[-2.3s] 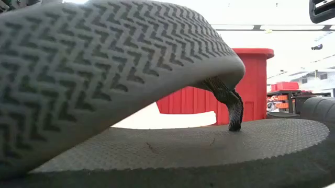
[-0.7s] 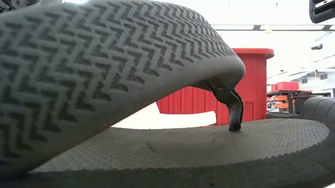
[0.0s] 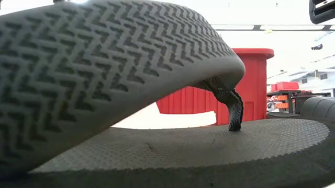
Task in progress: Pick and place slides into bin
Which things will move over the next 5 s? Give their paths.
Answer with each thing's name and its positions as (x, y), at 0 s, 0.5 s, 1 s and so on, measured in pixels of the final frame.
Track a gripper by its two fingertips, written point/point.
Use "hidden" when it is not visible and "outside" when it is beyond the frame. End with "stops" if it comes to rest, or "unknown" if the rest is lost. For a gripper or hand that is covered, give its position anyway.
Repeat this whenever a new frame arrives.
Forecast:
robot's right gripper: outside outside outside outside outside outside outside outside/(281, 4) outside outside outside

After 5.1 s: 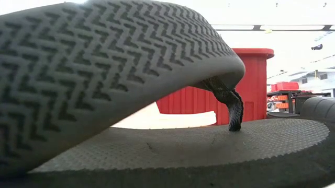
white slide sandal: (154, 115) (154, 115) (154, 115) (154, 115) (168, 115) (179, 114) stops
robot's left gripper: outside outside outside outside outside outside (142, 24)/(143, 24) (136, 78)/(137, 79) (131, 100)/(132, 101) (135, 101)/(138, 102) (147, 98)/(151, 98)

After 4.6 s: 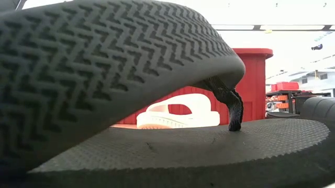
black slide sandal: (314, 113) (314, 113) (314, 113) (314, 113) (314, 111) (313, 108) (313, 106) (230, 27) hidden hidden hidden
robot's left gripper: (139, 100)/(142, 101) (148, 98)/(152, 97) (173, 36)/(177, 32) outside outside outside outside outside outside outside outside
robot's right gripper: outside outside outside outside outside outside outside outside outside (160, 1)/(160, 1) (140, 50)/(140, 50)

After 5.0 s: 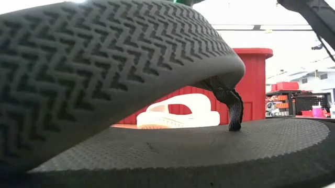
robot's left gripper: outside outside outside outside outside outside (172, 40)/(177, 27) (158, 97)/(167, 84) (140, 118)/(146, 113) (123, 123)/(127, 118) (115, 123)/(119, 117)
robot's right gripper: (140, 50)/(140, 50) (141, 86)/(141, 86) (132, 86)/(134, 87) (132, 57)/(136, 60) outside/(171, 1) outside outside (215, 52)/(218, 59) (184, 71)/(190, 76) (190, 82)/(197, 87) (184, 97)/(192, 106)

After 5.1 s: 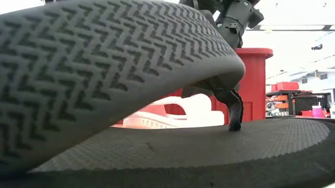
robot's left gripper: (115, 123)/(119, 117) (92, 125)/(99, 118) (59, 124)/(61, 122) (94, 118)/(96, 117) (139, 115)/(141, 114) (155, 113)/(157, 112) (154, 115)/(158, 112) (154, 115)/(158, 112) (155, 114)/(159, 112) (159, 112)/(162, 109) (151, 112)/(153, 110)
robot's right gripper: (184, 97)/(192, 105) (179, 68)/(179, 69) outside (200, 17)/(200, 17) (188, 67)/(188, 67) (186, 86)/(186, 86) (184, 95)/(188, 97) (179, 44)/(183, 49) outside outside outside

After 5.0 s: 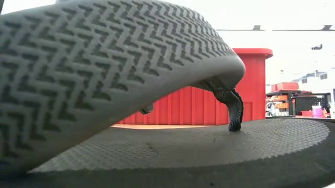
robot's left gripper: (151, 112)/(153, 110) (149, 112)/(151, 110) (148, 112)/(151, 110) (149, 112)/(151, 110) (149, 112)/(151, 110) (149, 112)/(151, 110) (178, 89)/(180, 86) outside outside (239, 2)/outside (236, 7)/(237, 5)

